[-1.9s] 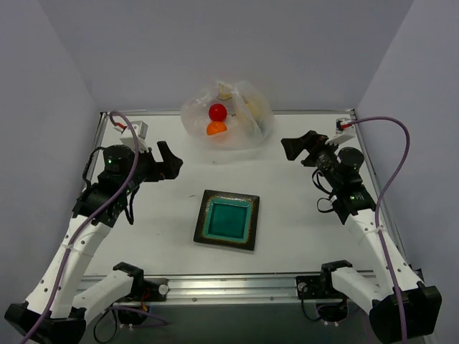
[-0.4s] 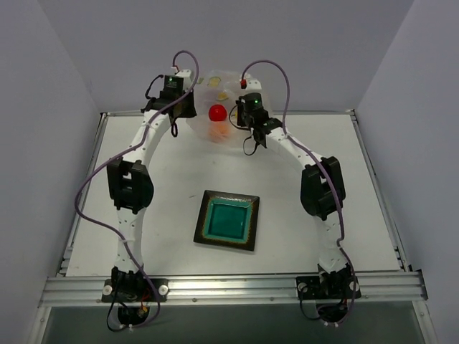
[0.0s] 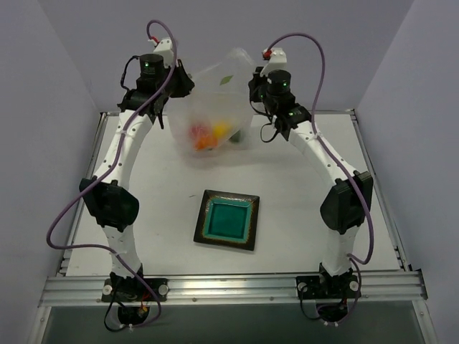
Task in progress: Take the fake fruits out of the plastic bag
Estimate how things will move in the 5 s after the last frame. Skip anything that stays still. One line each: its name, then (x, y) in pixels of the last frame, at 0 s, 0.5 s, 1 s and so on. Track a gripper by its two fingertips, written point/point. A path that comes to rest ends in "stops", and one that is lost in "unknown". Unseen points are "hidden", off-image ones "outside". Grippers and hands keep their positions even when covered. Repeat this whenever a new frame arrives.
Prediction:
translucent plastic bag: (213, 106) (216, 124) (220, 146) (224, 157) (230, 158) (231, 157) (232, 157) (232, 158) (234, 155) stops
fake orange: (206, 141) (204, 153) (216, 167) (226, 173) (229, 174) (229, 175) (229, 176) (230, 175) (228, 163) (226, 158) (223, 183)
red fake apple: (199, 132) (201, 141) (208, 146) (213, 149) (213, 153) (213, 153) (213, 153) (214, 153) (215, 153) (217, 158) (217, 163)
yellow fake pear: (221, 130) (222, 144) (227, 148) (231, 148) (231, 148) hidden (231, 148) (231, 148) hidden hidden (236, 153)
green fake lime: (235, 135) (237, 156) (244, 157) (250, 154) (252, 154) hidden hidden hidden hidden hidden hidden
robot's left gripper: (194, 79)/(194, 79) (196, 91)/(196, 91) (195, 121)/(195, 121) (199, 160)/(199, 160) (204, 160)/(204, 160) (206, 159)/(206, 159) (206, 167)/(210, 167) (208, 170)/(210, 170) (208, 174)/(208, 174) (211, 173)/(211, 173) (207, 166)/(207, 166)
robot's right gripper: (250, 82)/(250, 82) (254, 106)/(254, 106) (258, 120)/(258, 120) (257, 165)/(257, 165) (263, 137)/(285, 141) (225, 148)/(227, 147) (223, 167)/(238, 163) (217, 172)/(237, 168) (218, 165)/(233, 162) (218, 157)/(233, 152) (215, 183)/(228, 175)

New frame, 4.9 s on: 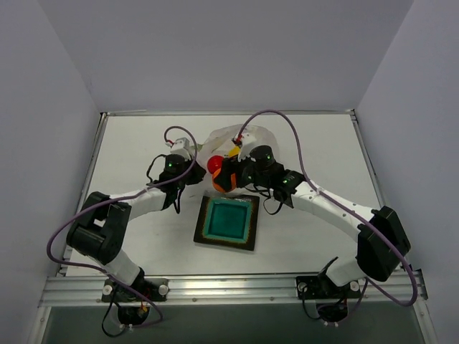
translucent plastic bag: (237, 156) (237, 149) (240, 145) (242, 141) stops
fake orange: (224, 181) (221, 202) (221, 205) stops
red fake apple: (217, 165) (217, 153) (219, 152) (221, 151) (221, 150) hidden (221, 148) (221, 149) (222, 150) (222, 152) (219, 142)
yellow fake pear: (236, 154) (240, 148) (241, 146) (243, 144) (243, 144) hidden hidden (242, 145) (242, 144) (242, 144) hidden
robot's left gripper: (207, 170)/(207, 170) (209, 151)/(209, 151) (206, 142)/(206, 142) (213, 159)/(213, 159) (213, 152)/(213, 152) (213, 152)/(213, 152) (212, 151)/(212, 151) (212, 159)/(212, 159) stops
robot's right gripper: (216, 180)/(229, 172) (212, 202)/(225, 192) (226, 172)/(244, 164) (222, 137)/(234, 136) (206, 137)/(210, 138) (207, 149)/(219, 146) (218, 135)/(218, 135) (214, 144)/(229, 144) (214, 142)/(229, 142) (212, 148)/(230, 148) (213, 150)/(229, 150)

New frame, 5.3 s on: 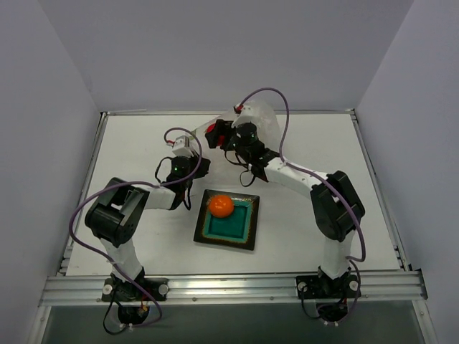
red fake apple: (217, 134) (218, 160) (238, 196) (244, 209) stops
yellow fake pear: hidden (241, 143) (241, 143) (241, 143) hidden hidden hidden (232, 143) (222, 141) (231, 156) (210, 221)
robot's left gripper: (210, 161)/(210, 161) (209, 161)/(209, 161) (209, 160)/(209, 160) (210, 160)/(210, 160) (217, 163)/(217, 163) (218, 165)/(218, 165) (218, 165)/(218, 165) (218, 165)/(218, 165) (217, 163)/(217, 163) (217, 160)/(217, 160) (217, 160)/(217, 160)
robot's right gripper: (207, 135)/(224, 134) (209, 163)/(223, 159) (237, 203)/(254, 200) (234, 206)/(255, 202) (223, 159)/(224, 158) (240, 143)/(246, 143) (232, 140)/(250, 141) (229, 139)/(240, 139) (222, 142)/(234, 141) (229, 160)/(243, 157) (211, 221)/(222, 215)

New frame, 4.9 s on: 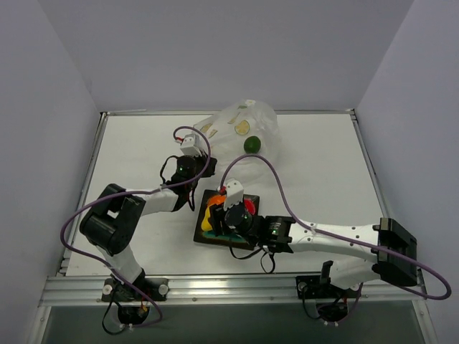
translucent plastic bag: (240, 141) (240, 141) (240, 142) (242, 143) (245, 141) (247, 139) (247, 140) (247, 139) (247, 137) stops
yellow fake pear: (210, 220) (211, 228) stops
robot's right gripper: (211, 218)/(223, 212) (207, 227)/(222, 221) (217, 184)/(221, 183) (235, 145)/(238, 145) (242, 133)/(260, 132) (250, 136)/(262, 136) (232, 132)/(246, 132) (220, 142)/(233, 142) (214, 195)/(227, 189) (226, 232)/(240, 226) (224, 235)/(244, 226)

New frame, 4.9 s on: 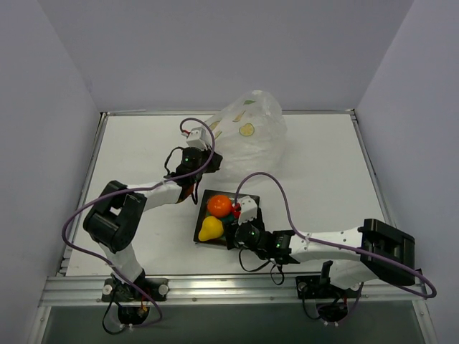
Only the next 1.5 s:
translucent plastic bag: (247, 135) (247, 135) (242, 140) (237, 142)
robot's left gripper: (223, 156)/(223, 156) (222, 155)/(222, 155) (209, 143)/(227, 144) (181, 134)/(203, 137)
robot's right gripper: (225, 234)/(243, 226) (222, 237)/(242, 227) (243, 203)/(263, 198) (287, 173)/(313, 176)

